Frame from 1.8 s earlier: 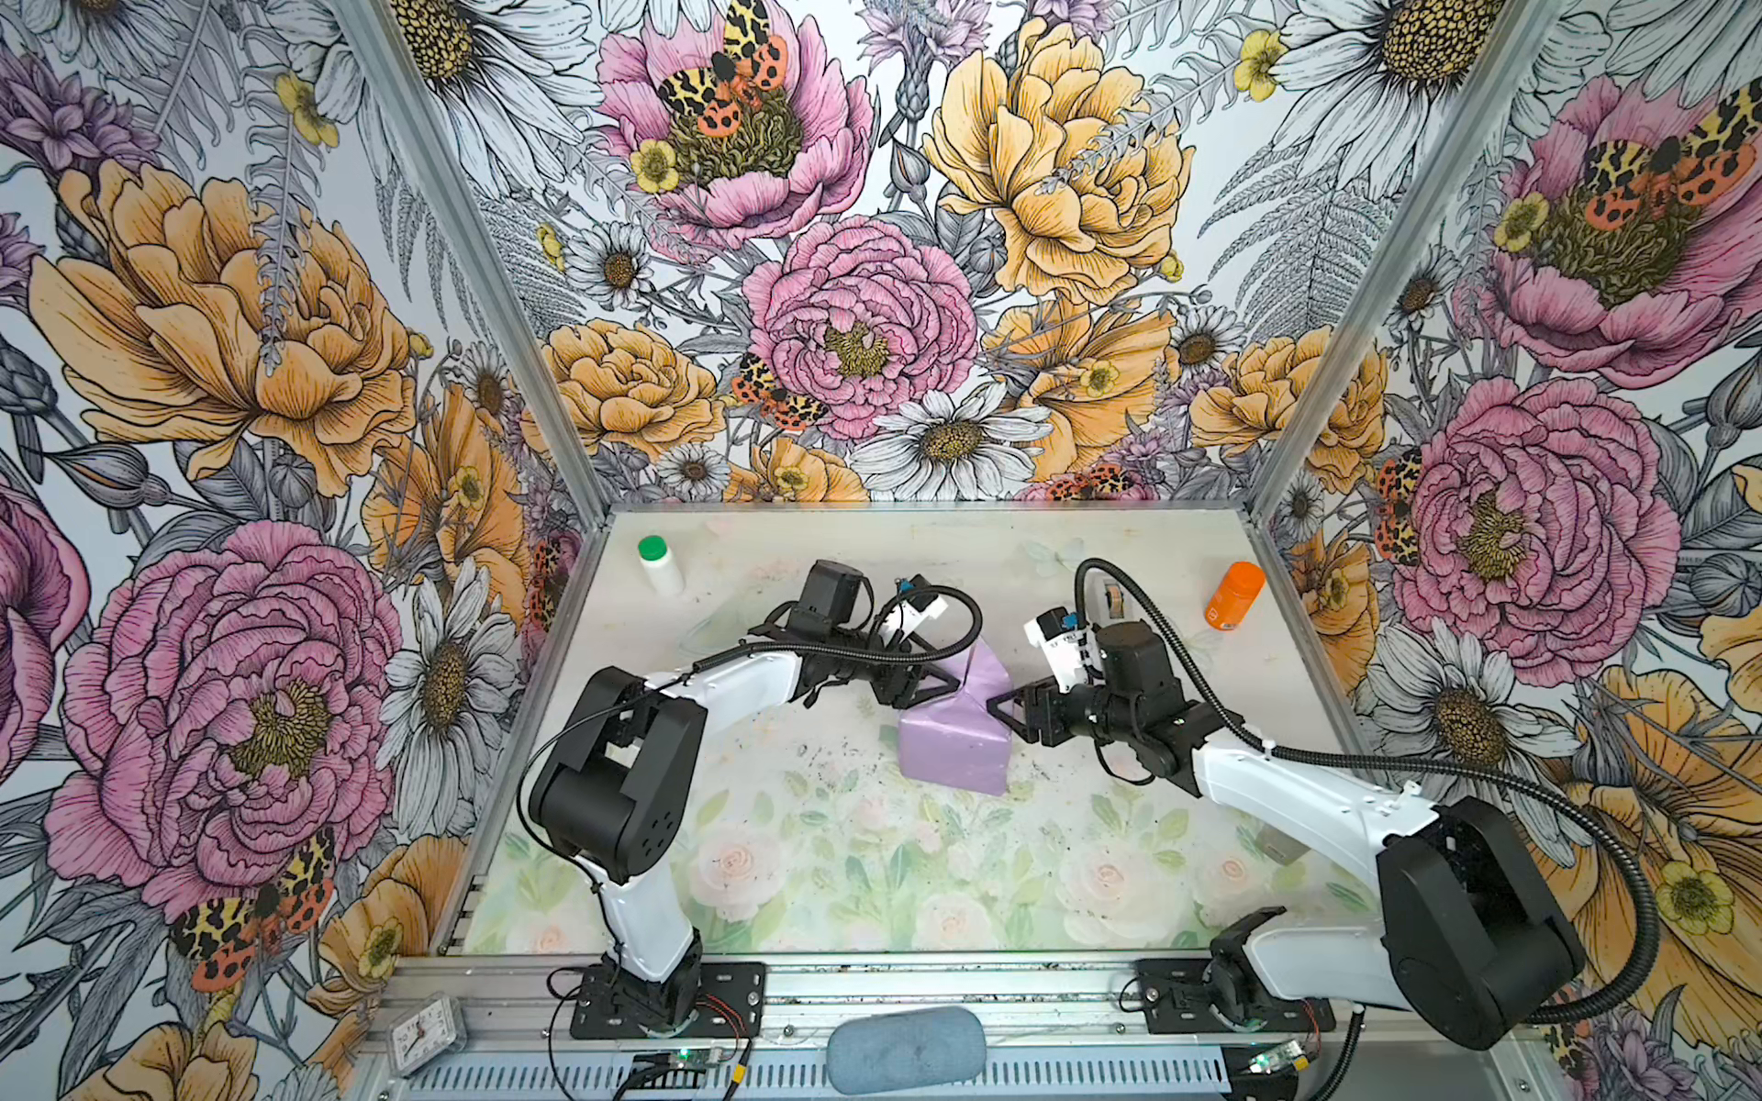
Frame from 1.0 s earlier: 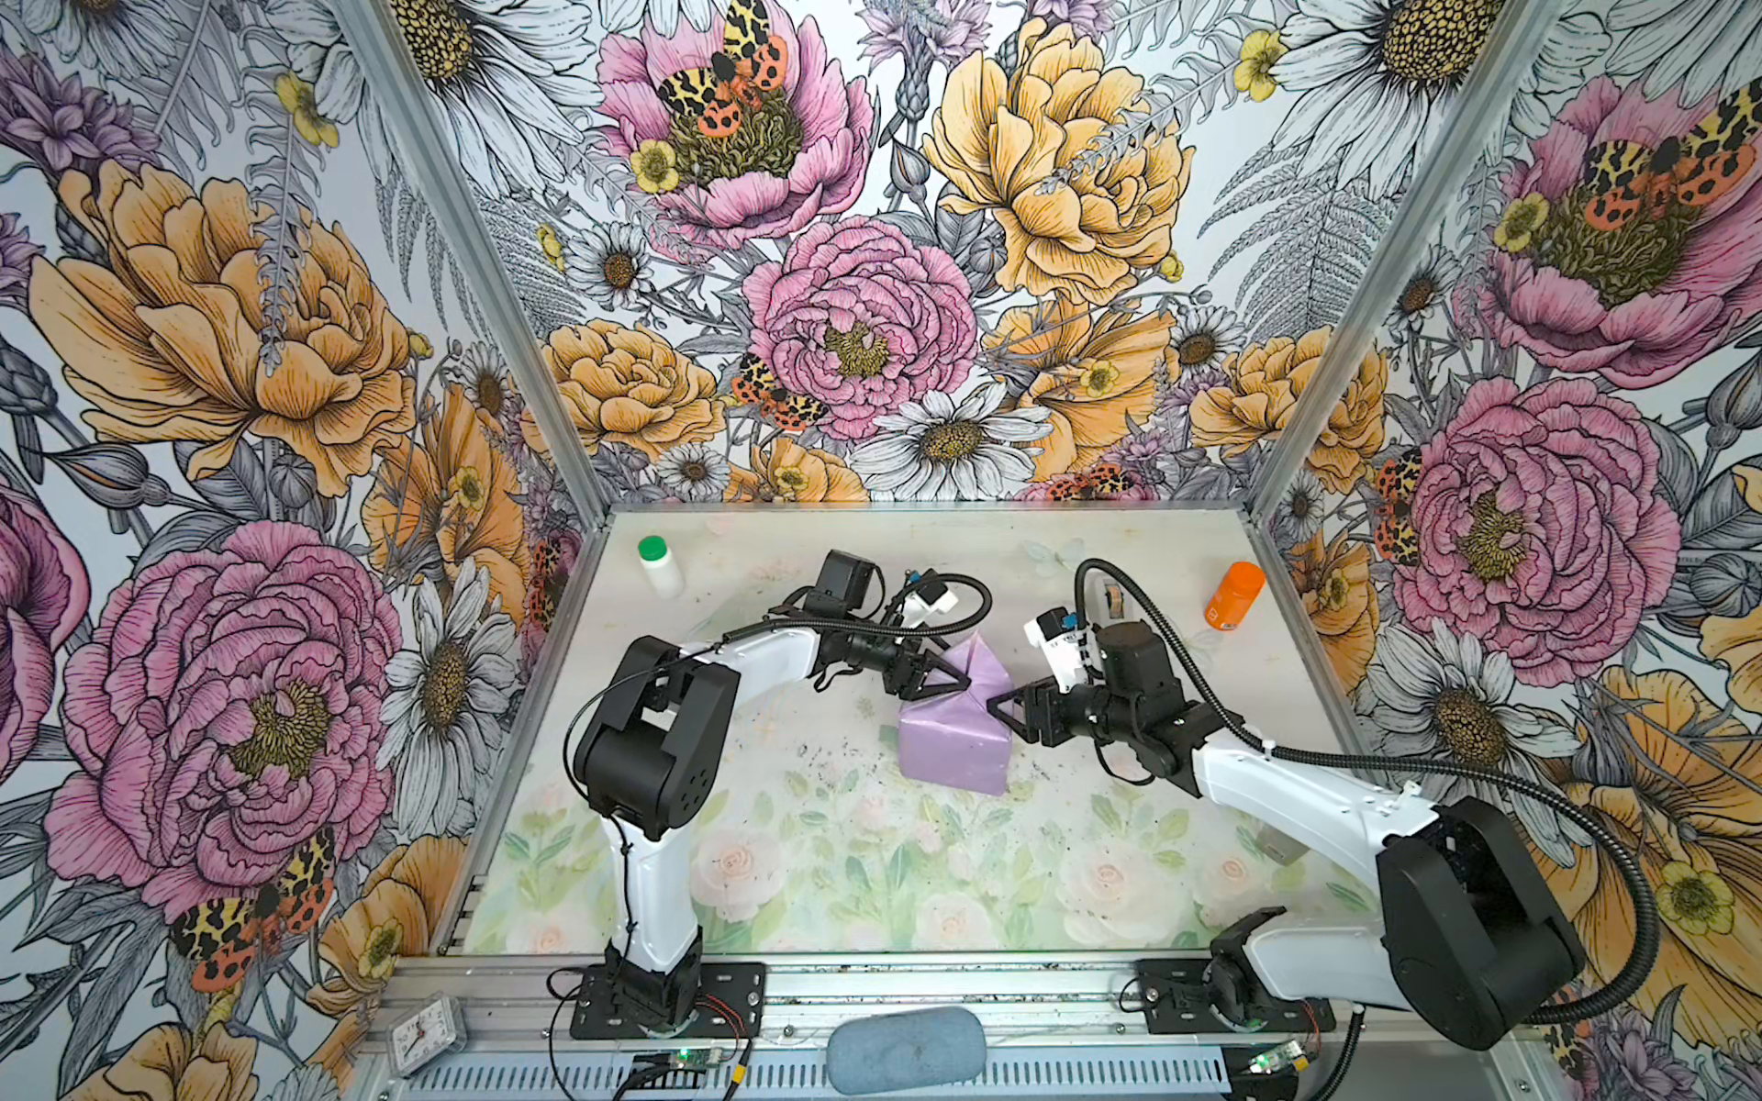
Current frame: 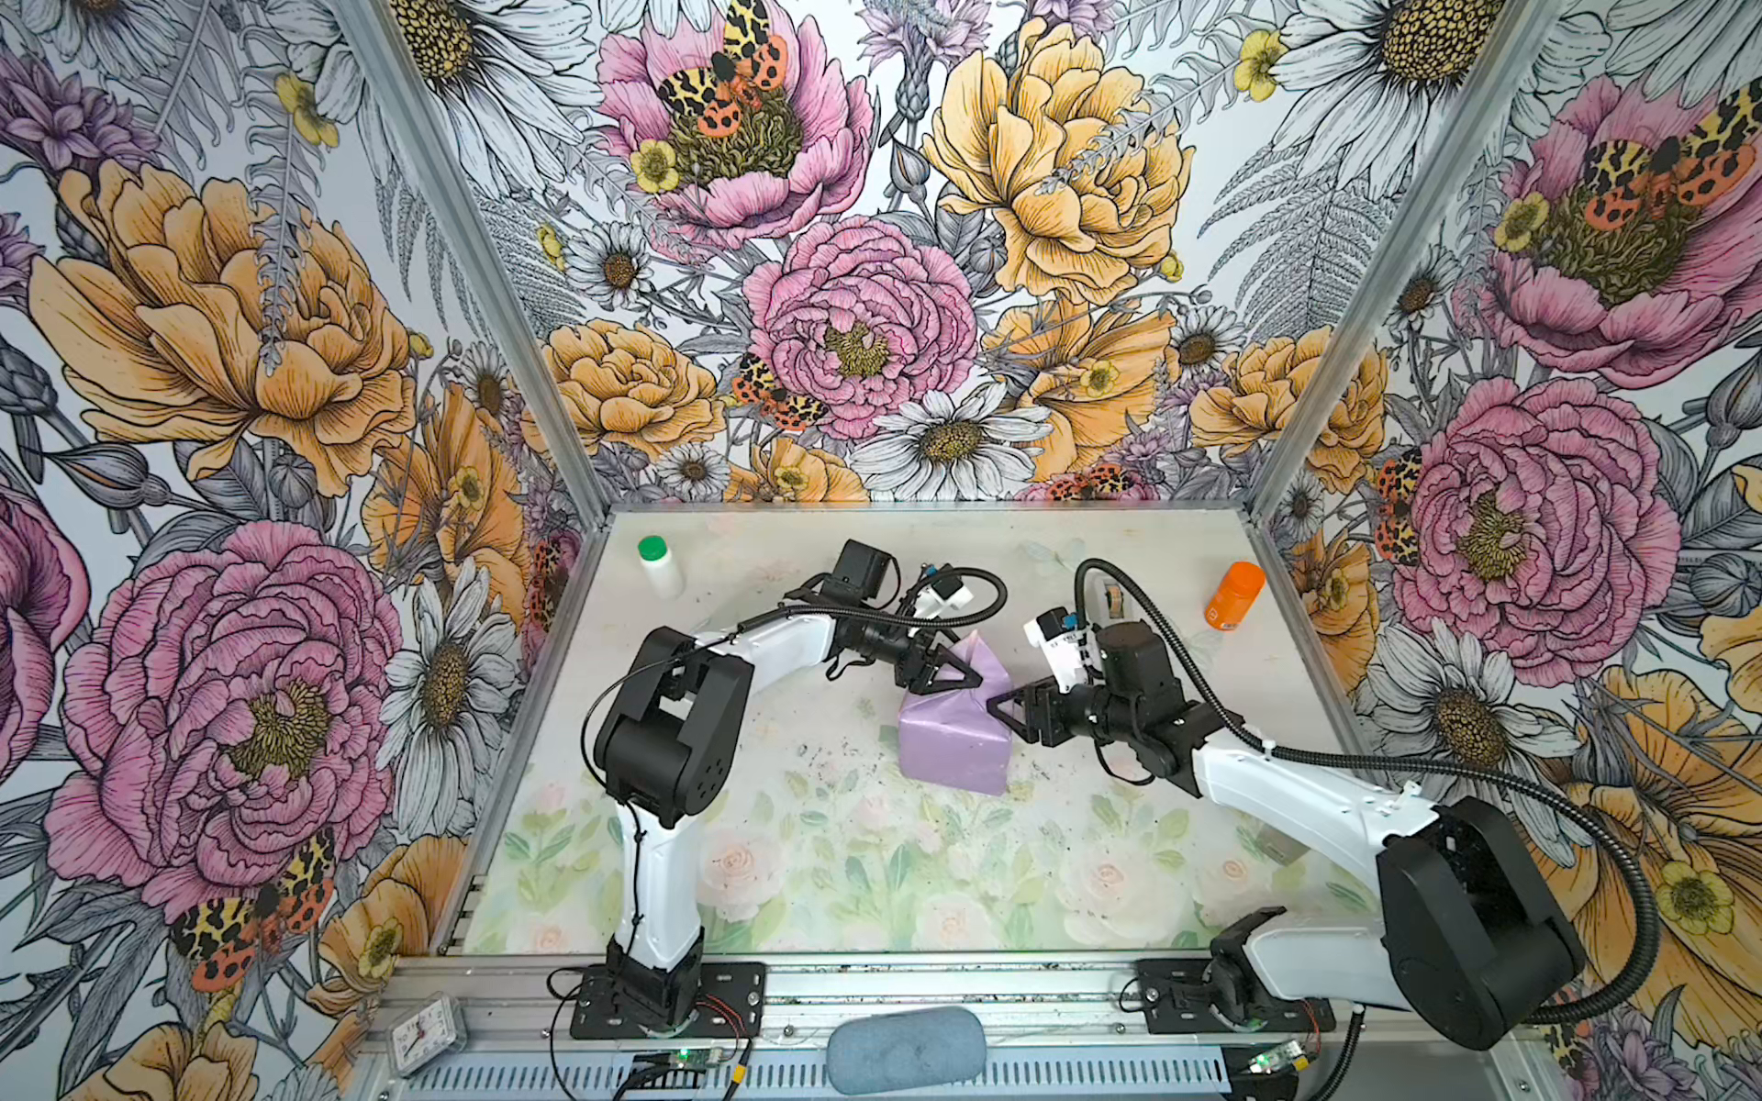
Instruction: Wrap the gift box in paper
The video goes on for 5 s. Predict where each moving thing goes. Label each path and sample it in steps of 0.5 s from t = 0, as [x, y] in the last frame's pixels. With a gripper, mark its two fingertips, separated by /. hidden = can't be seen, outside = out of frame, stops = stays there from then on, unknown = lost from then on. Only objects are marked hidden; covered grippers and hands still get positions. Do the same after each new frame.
robot's left gripper: [975, 658]/[981, 683] [976, 655]/[982, 678] [980, 665]/[982, 675] [974, 671]/[975, 671] [960, 666]/[960, 667] [941, 665]/[941, 666] [939, 656]/[950, 665] [944, 674]/[958, 688] [941, 686]/[960, 707] stops
robot's right gripper: [988, 707]/[1012, 698] [988, 707]/[1012, 698] [993, 706]/[1018, 698] [1033, 721]/[1054, 714] [1004, 769]/[1013, 767] [980, 735]/[989, 734] [971, 721]/[988, 720] [973, 721]/[994, 721] [987, 701]/[1014, 702] [966, 658]/[1002, 651] [954, 685]/[993, 671]

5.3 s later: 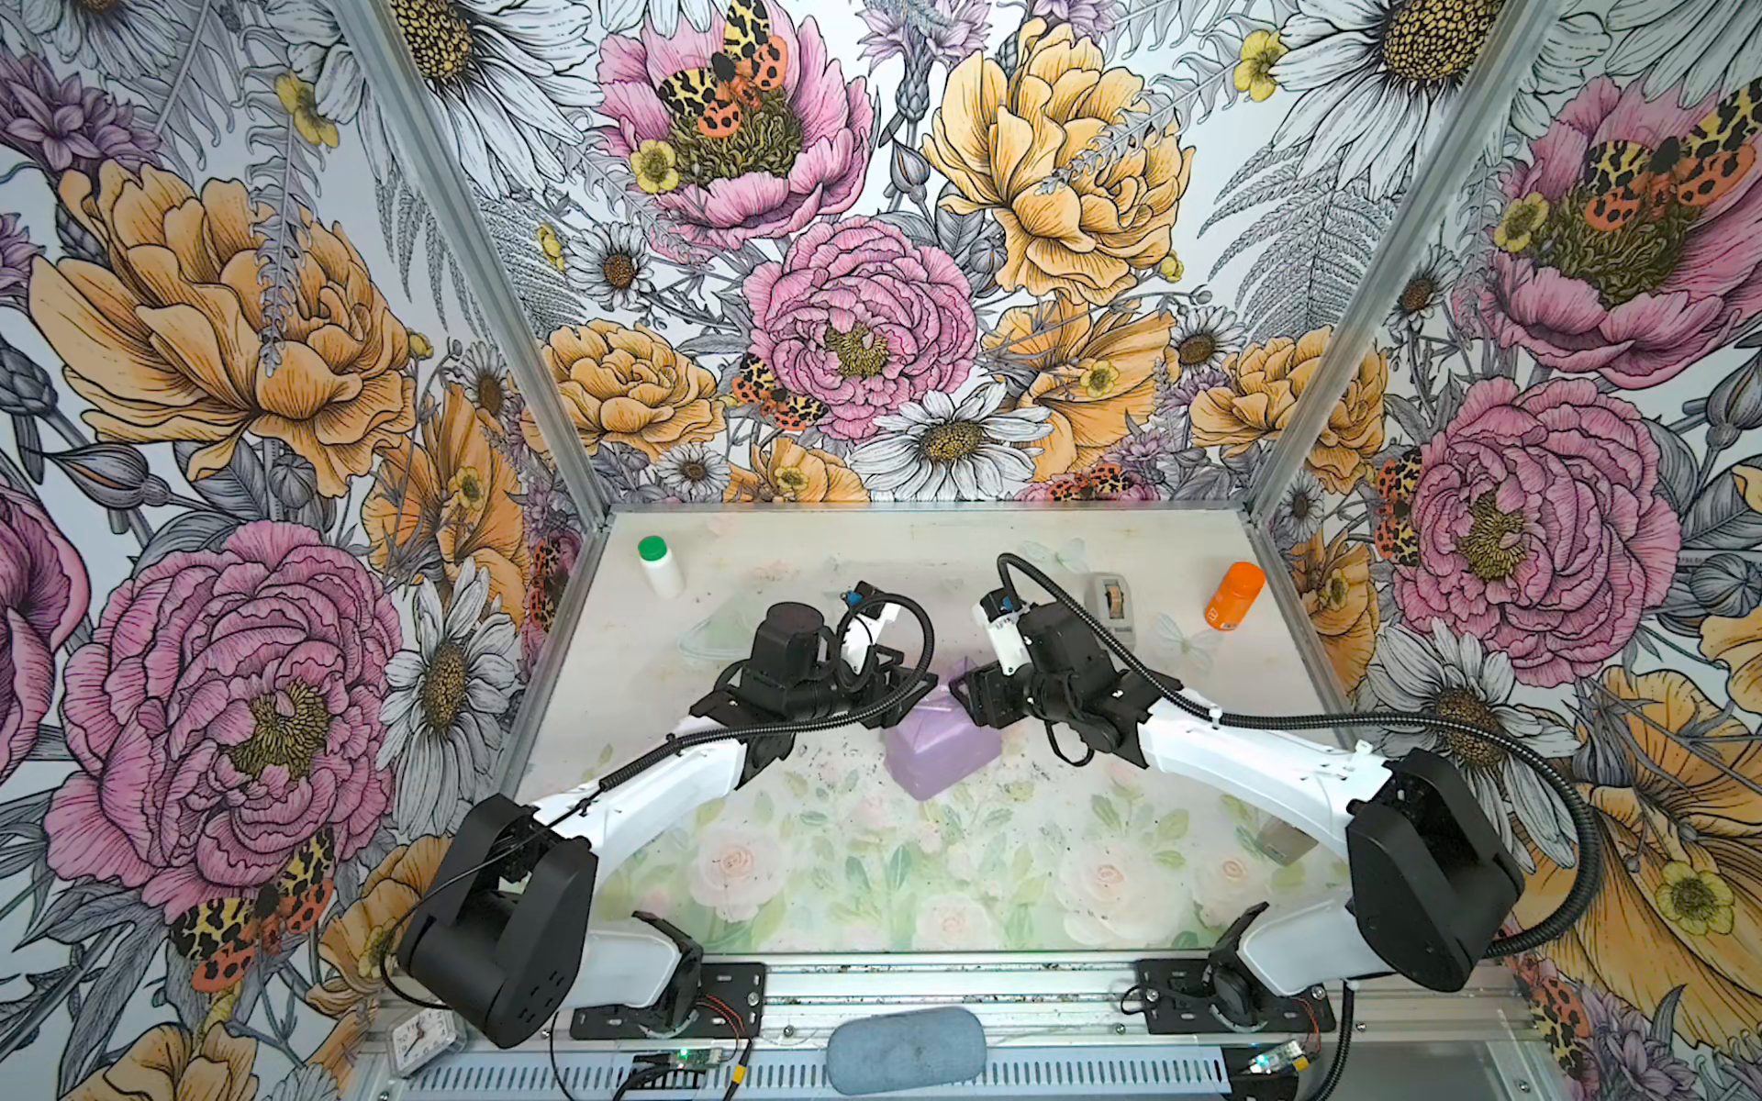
robot's right gripper: [955, 686]/[992, 670] [962, 687]/[1003, 672] [984, 701]/[1021, 710] [949, 707]/[975, 719] [963, 664]/[995, 679] [943, 684]/[980, 702] [944, 690]/[971, 703] [942, 692]/[966, 701] [955, 694]/[992, 707] [938, 687]/[976, 699] [941, 694]/[966, 702]

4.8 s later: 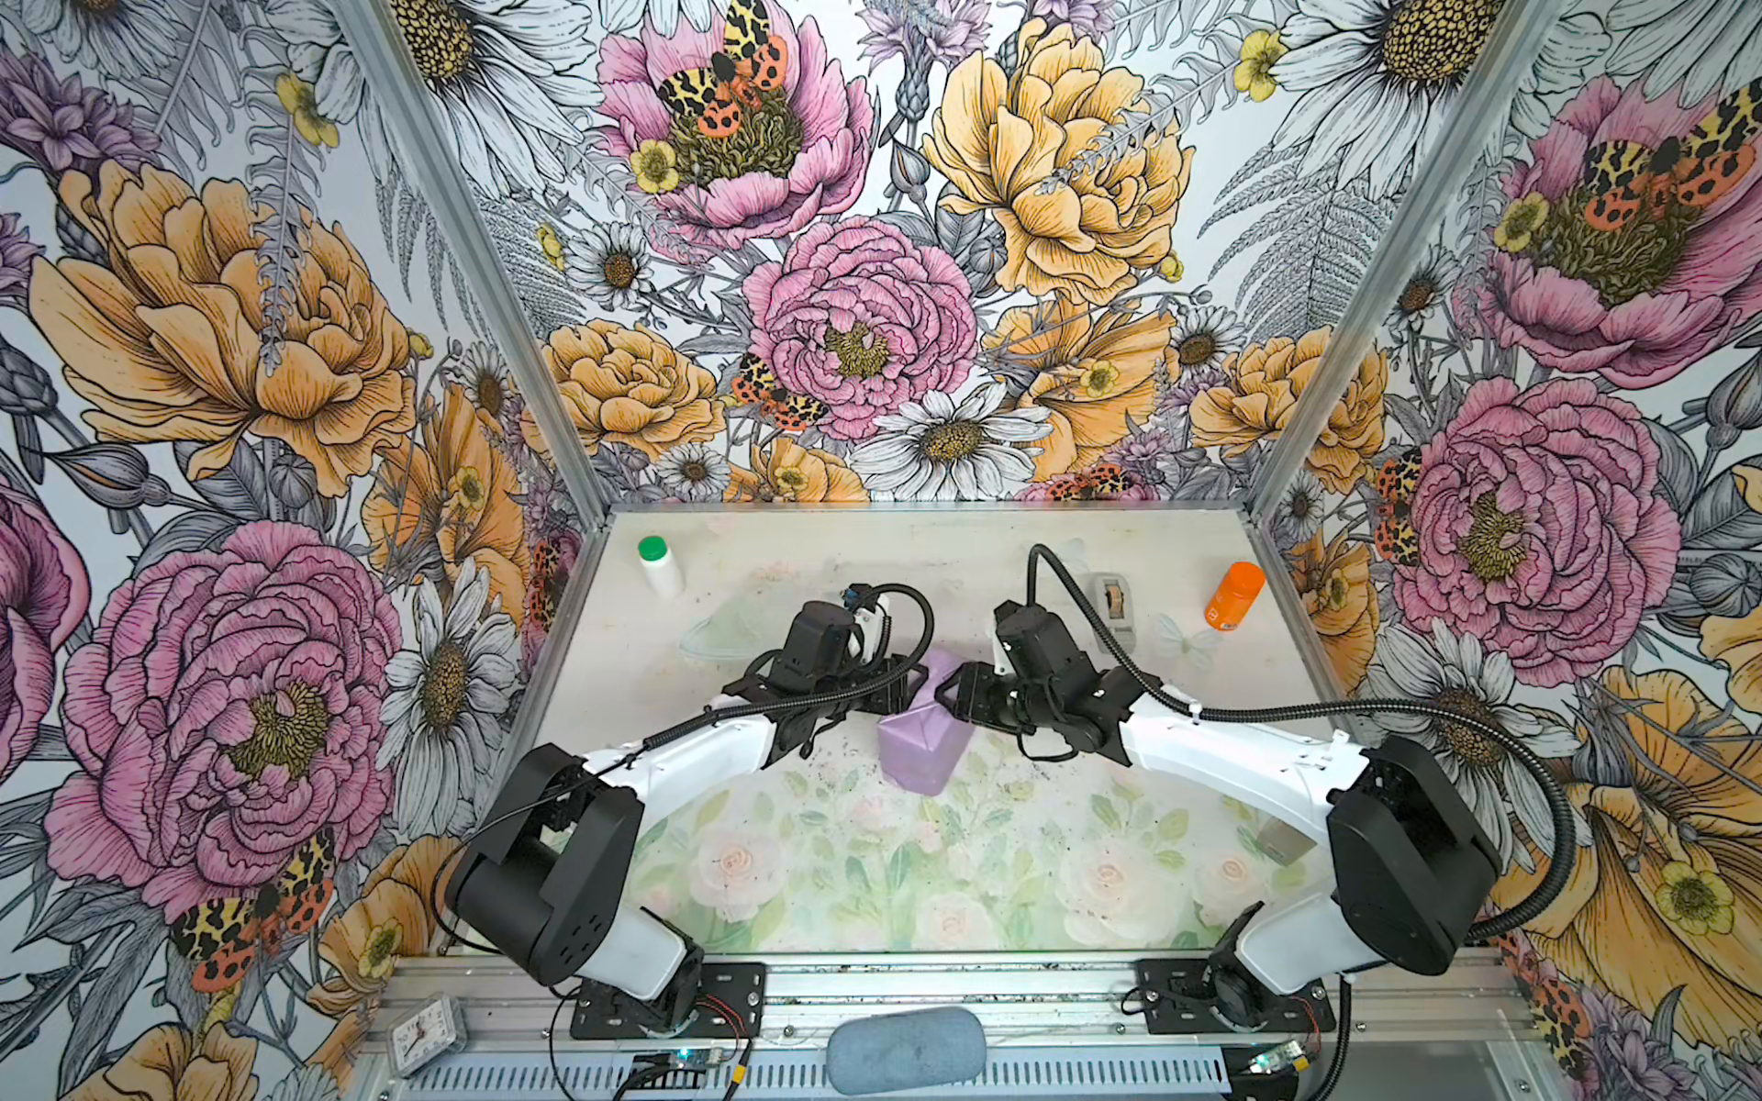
robot's left gripper: [892, 671]/[926, 675] [881, 698]/[916, 701] [891, 668]/[925, 670] [876, 688]/[910, 689] [859, 712]/[904, 712] [875, 720]/[913, 707] [890, 709]/[921, 699] stops
robot's right gripper: [940, 693]/[967, 701] [940, 694]/[962, 701] [941, 694]/[962, 700] [942, 695]/[962, 701] [941, 696]/[960, 701] [940, 698]/[958, 702] [940, 698]/[958, 702] [1021, 653]/[1045, 658] [1102, 620]/[1119, 626] [1120, 601]/[1134, 607] [1113, 614]/[1122, 619]

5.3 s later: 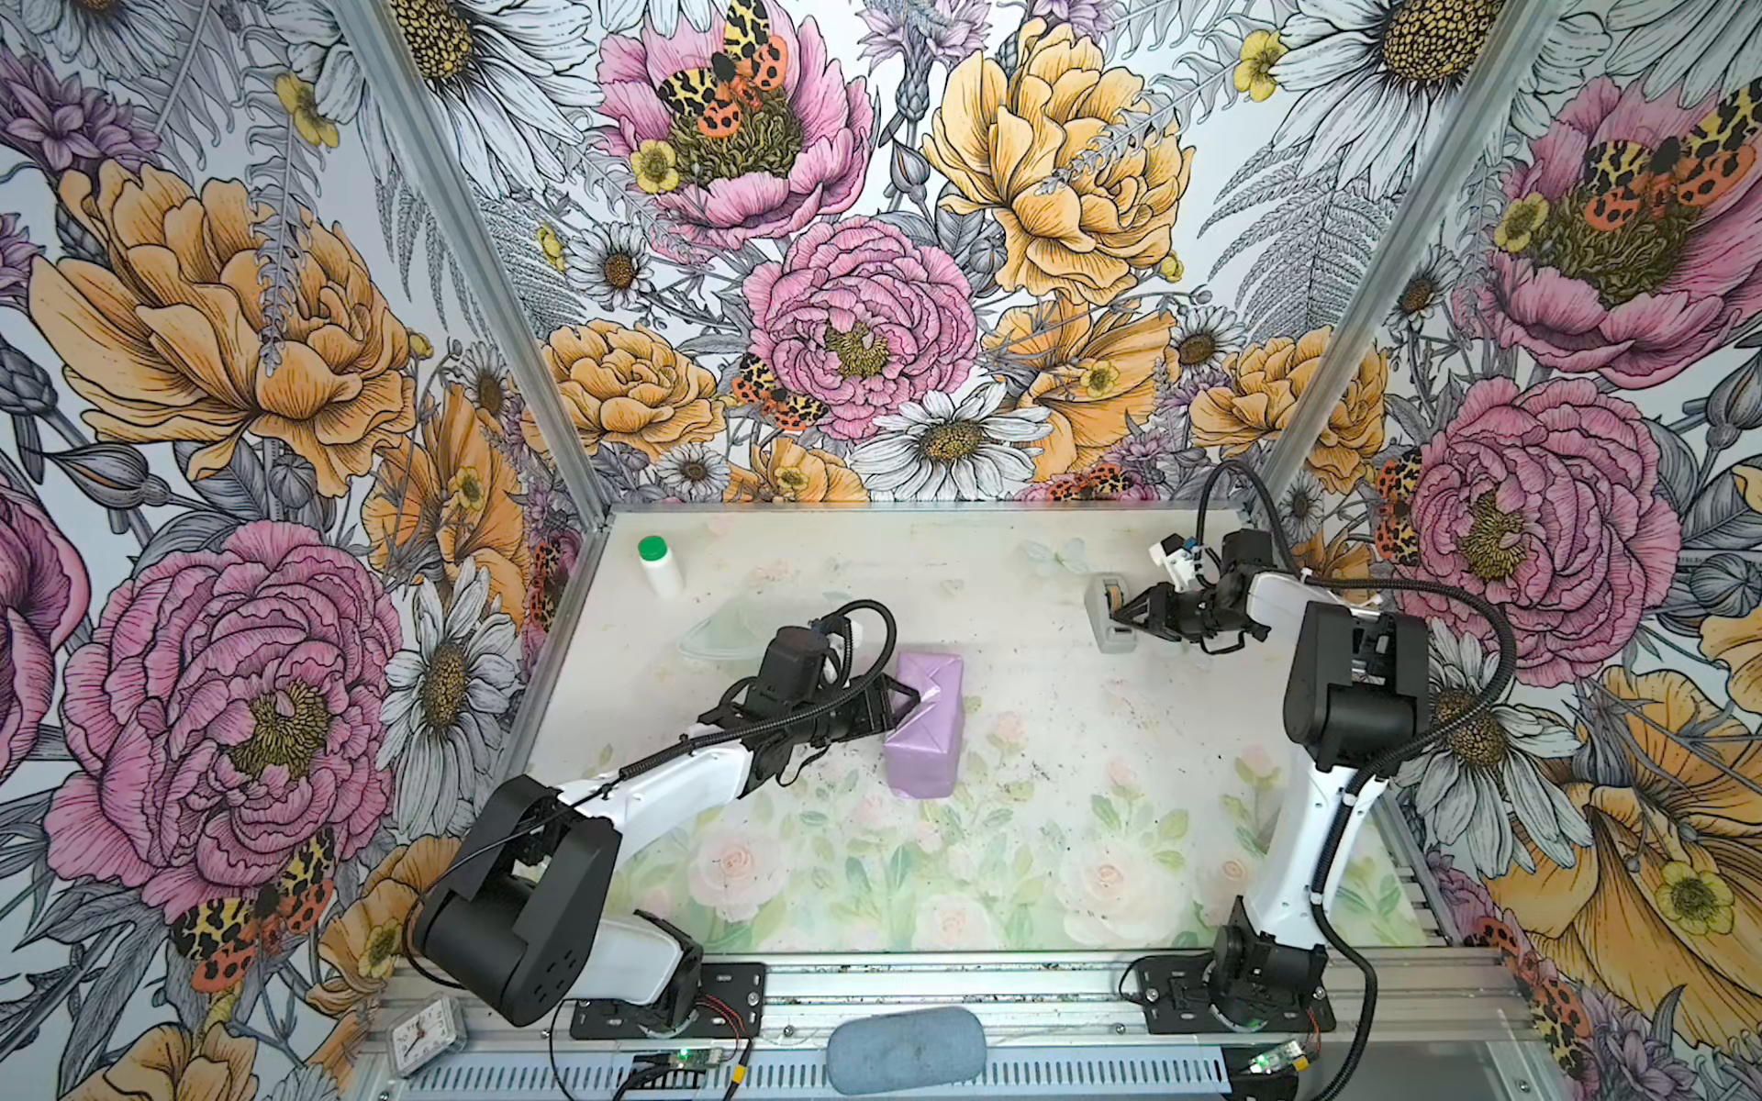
robot's right gripper: [1114, 616]/[1122, 619] [1111, 614]/[1115, 617] [1110, 615]/[1115, 618] [1111, 621]/[1114, 622] [1116, 621]/[1116, 621] [1120, 614]/[1120, 615] [1127, 648]/[1128, 648] [1119, 683]/[1119, 684] [1130, 683]/[1130, 683] [1147, 678]/[1148, 678] [1161, 690]/[1161, 691]

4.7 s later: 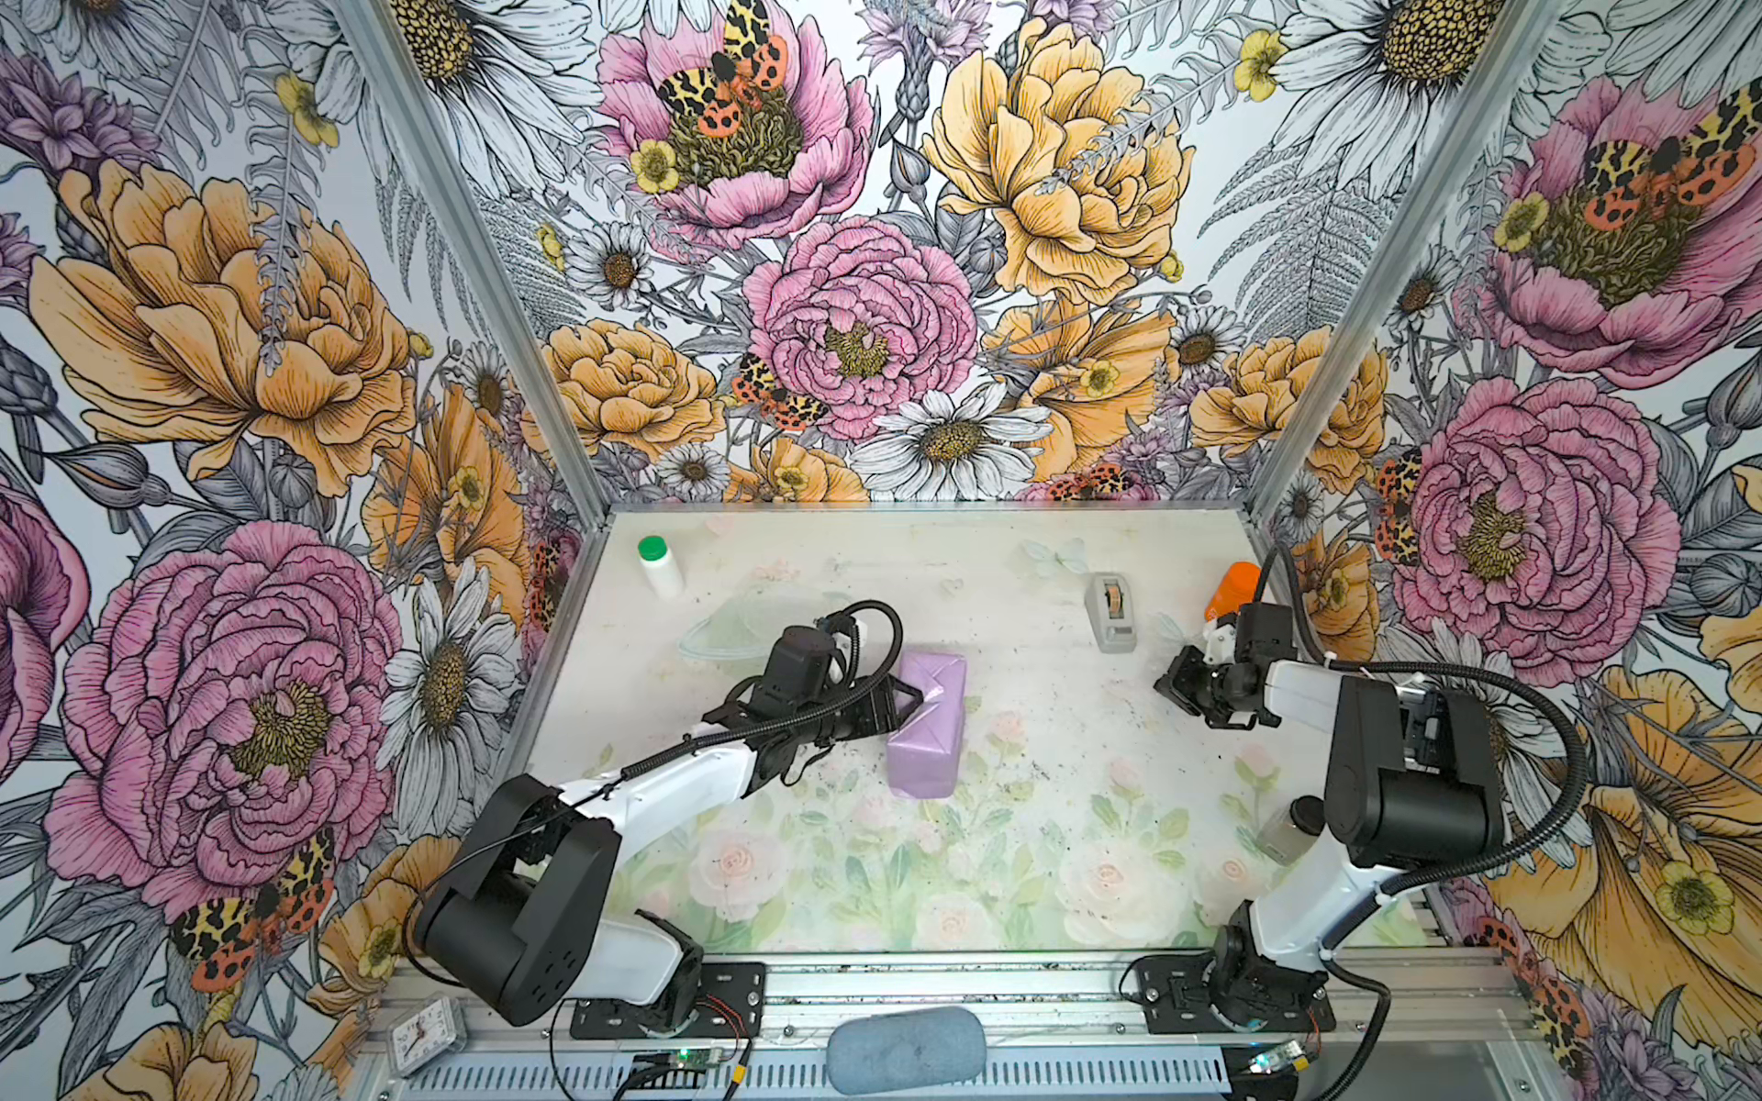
robot's right gripper: [1157, 686]/[1158, 686] [1145, 654]/[1146, 654] [997, 651]/[998, 650] [950, 720]/[950, 720] [949, 718]/[949, 718] [955, 717]/[955, 717] [956, 723]/[956, 723] stops

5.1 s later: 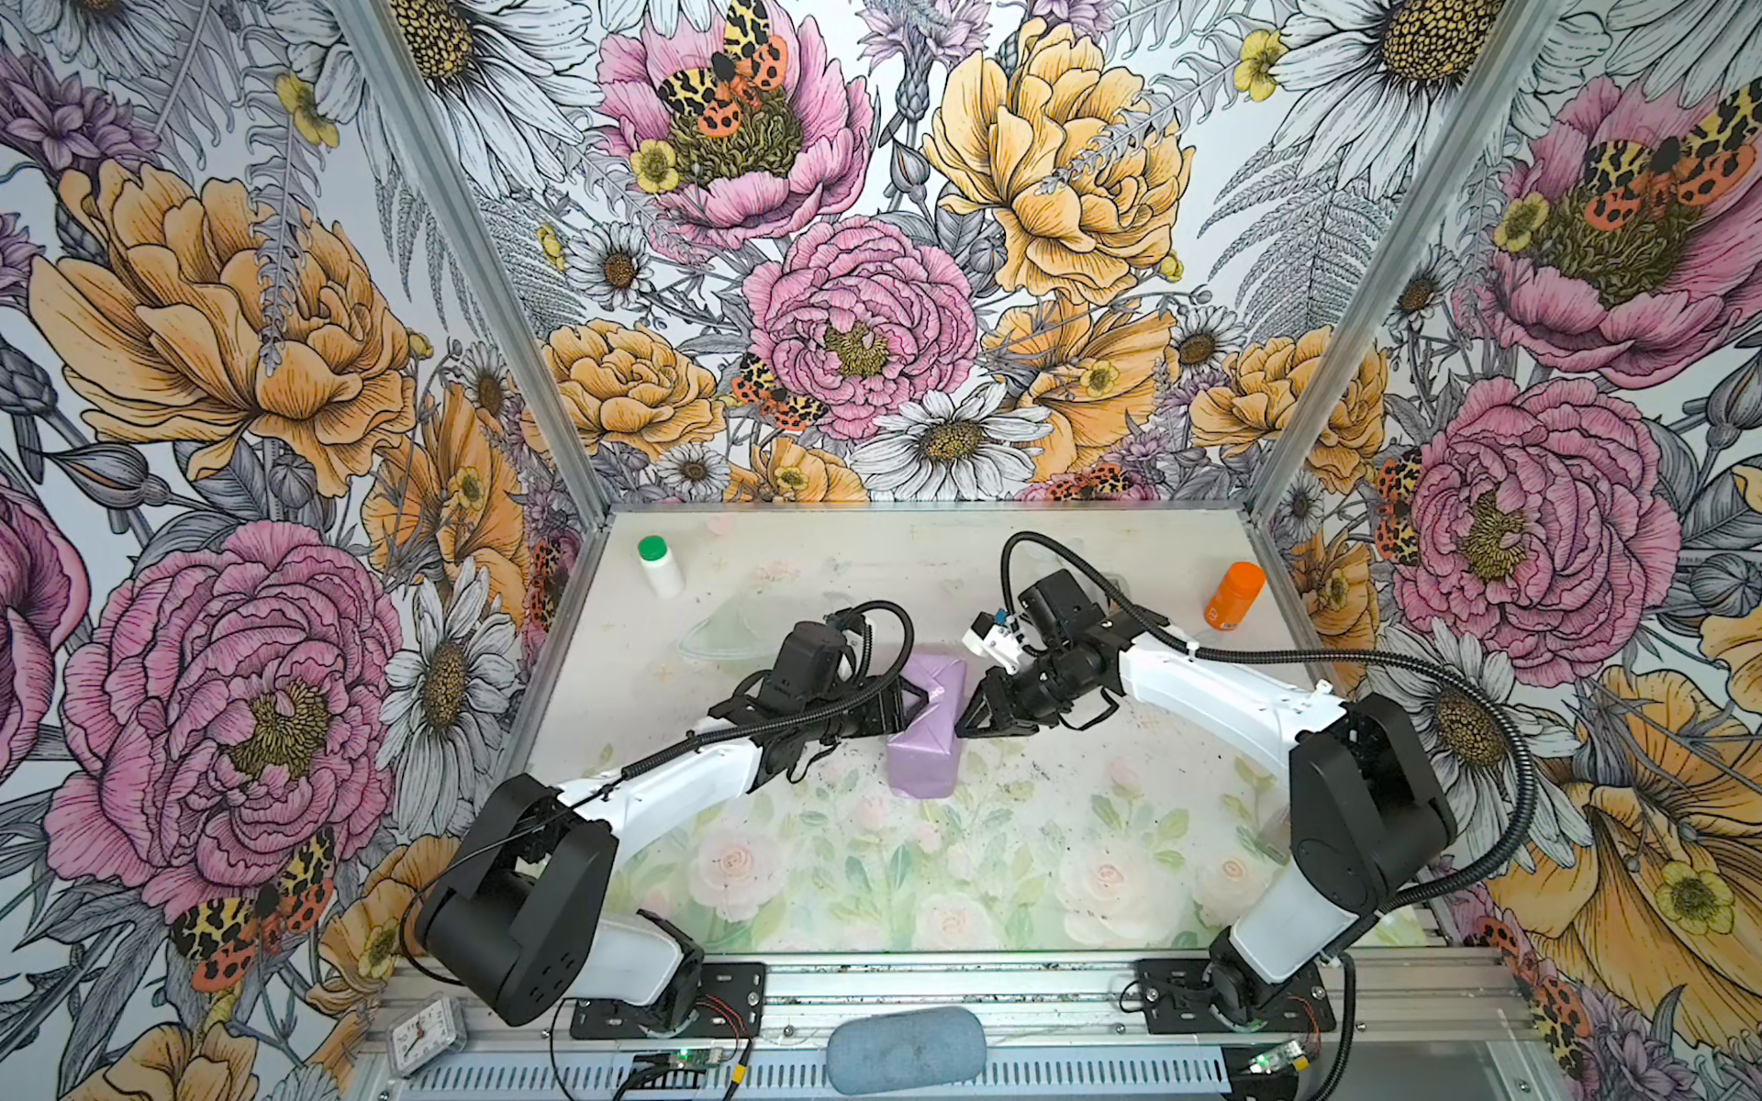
robot's left gripper: [891, 704]/[926, 699] [892, 704]/[926, 699] [892, 704]/[926, 699] [892, 704]/[926, 699] [892, 704]/[926, 700] [892, 704]/[926, 700] [892, 704]/[926, 700] [892, 704]/[926, 700] [892, 704]/[926, 700] [873, 700]/[907, 694] [858, 710]/[890, 704]
robot's right gripper: [957, 733]/[967, 734] [962, 726]/[975, 727] [972, 717]/[986, 718] [961, 709]/[962, 709] [952, 702]/[952, 702] [950, 706]/[950, 706] [947, 707]/[947, 707] [941, 705]/[942, 705] [933, 703]/[934, 703] stops

